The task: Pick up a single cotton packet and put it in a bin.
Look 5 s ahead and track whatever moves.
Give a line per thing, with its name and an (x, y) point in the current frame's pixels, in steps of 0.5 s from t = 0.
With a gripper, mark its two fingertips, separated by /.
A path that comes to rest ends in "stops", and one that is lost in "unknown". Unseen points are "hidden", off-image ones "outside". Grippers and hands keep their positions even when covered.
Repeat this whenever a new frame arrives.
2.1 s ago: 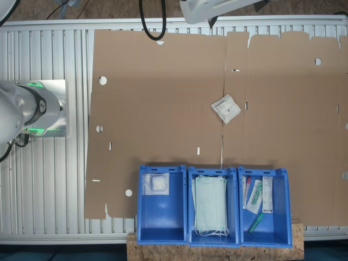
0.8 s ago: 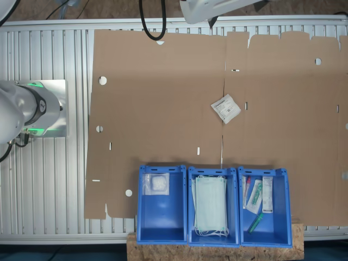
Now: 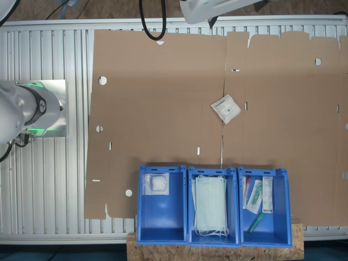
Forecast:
gripper: (254, 10)/(210, 25) (254, 10)/(210, 25) (254, 10)/(210, 25) (254, 10)/(210, 25) (254, 10)/(210, 25) (259, 23)/(216, 36) (264, 61)/(227, 68) (260, 93)/(230, 97) (249, 105)/(223, 109) (244, 107)/(220, 111) (241, 109)/(218, 114)

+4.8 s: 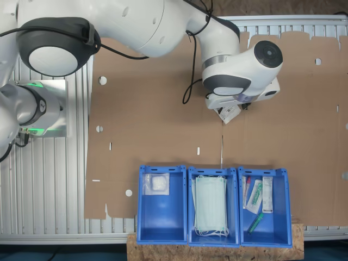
white cotton packet: (226, 109) (229, 110) (231, 111) (231, 111) (232, 111) (232, 111) (232, 111) (233, 111) (233, 111) (233, 111) (229, 112)
gripper: (243, 109)/(220, 113) (240, 110)/(218, 114) (242, 110)/(219, 114) (243, 110)/(220, 115) (243, 111)/(221, 115) (244, 112)/(221, 116) (244, 112)/(221, 116) (240, 113)/(224, 115) (234, 114)/(231, 115) (234, 114)/(231, 115) (230, 115)/(227, 115)

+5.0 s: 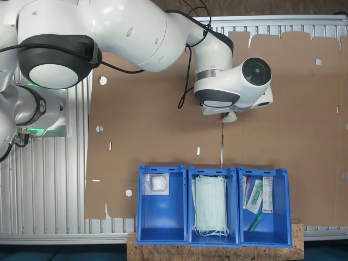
white cotton packet: (229, 112) hidden hidden hidden hidden hidden hidden hidden hidden hidden (169, 190)
gripper: (230, 115)/(227, 115) (227, 112)/(223, 112) (214, 114)/(210, 114) (199, 144)/(195, 144) (182, 172)/(178, 171) (172, 188)/(168, 187) (166, 195)/(162, 195) (165, 199)/(161, 199) (165, 199)/(161, 199) (165, 199)/(161, 199) (169, 199)/(157, 199)

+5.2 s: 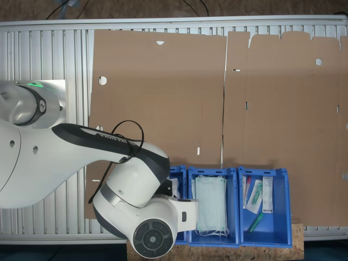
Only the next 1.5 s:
gripper: (169, 199)/(157, 199) (176, 199)/(150, 199) stops

